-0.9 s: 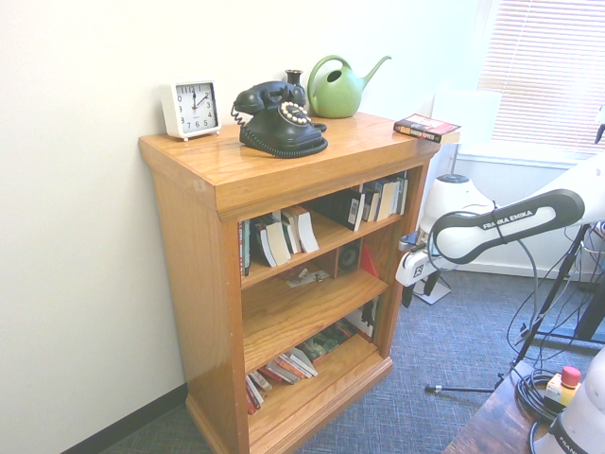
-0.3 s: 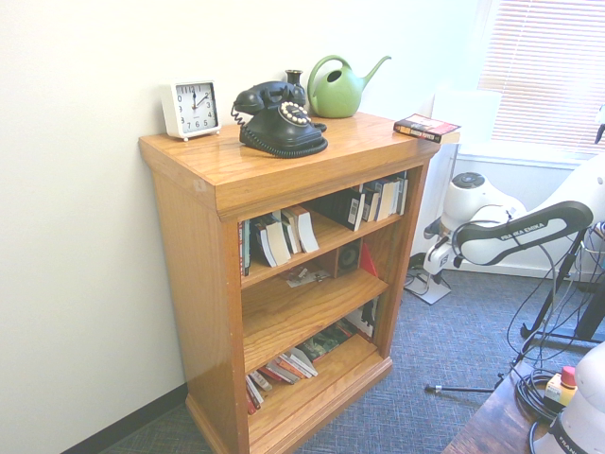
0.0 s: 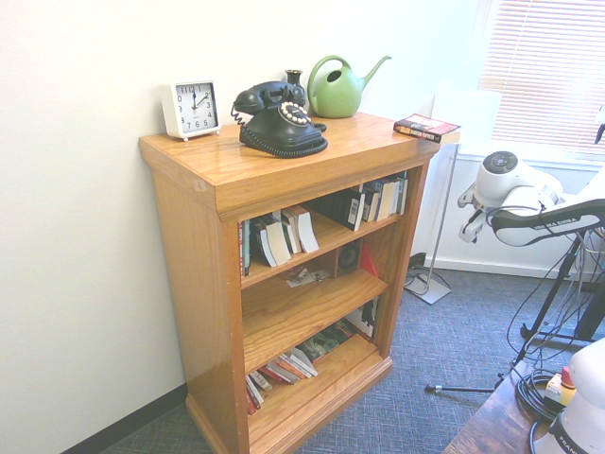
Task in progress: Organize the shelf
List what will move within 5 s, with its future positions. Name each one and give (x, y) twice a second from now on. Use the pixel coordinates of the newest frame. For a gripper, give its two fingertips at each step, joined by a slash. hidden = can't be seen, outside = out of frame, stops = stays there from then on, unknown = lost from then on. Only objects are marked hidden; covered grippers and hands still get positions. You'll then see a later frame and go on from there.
red and black paperback book: (426, 128) (426, 128) (426, 128) (426, 128) (422, 127) (417, 125) (415, 125) (415, 125) (414, 125) (411, 124) (422, 119)
robot gripper: (474, 242)/(481, 232) (482, 204)/(491, 185) (482, 177)/(489, 155) (462, 155)/(468, 131) (448, 148)/(454, 124) (437, 144)/(442, 120) (432, 141)/(436, 118) (428, 139)/(433, 117) (428, 134)/(429, 125) (424, 131)/(426, 123) (437, 129)/(440, 121)

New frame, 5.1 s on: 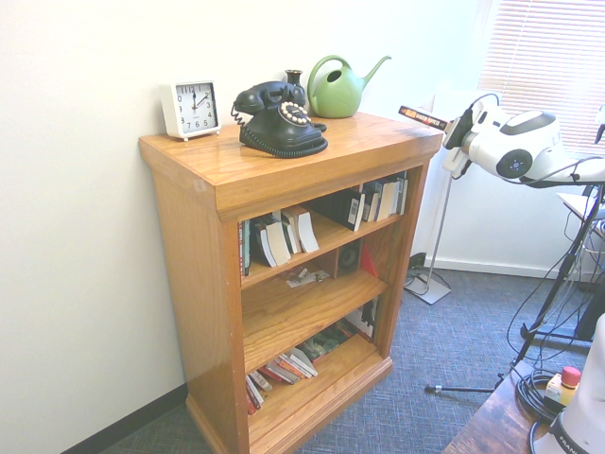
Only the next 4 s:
red and black paperback book: (425, 118) (448, 138) (421, 171) (394, 203) (367, 229) (342, 227) (323, 228) (314, 226) (310, 225)
robot gripper: (441, 129)/(443, 121) (458, 149)/(463, 141) (434, 179)/(439, 172) (410, 210)/(414, 203) (385, 234)/(389, 228) (356, 234)/(361, 227) (336, 234)/(342, 228) (323, 232)/(330, 225) (317, 231)/(325, 222)

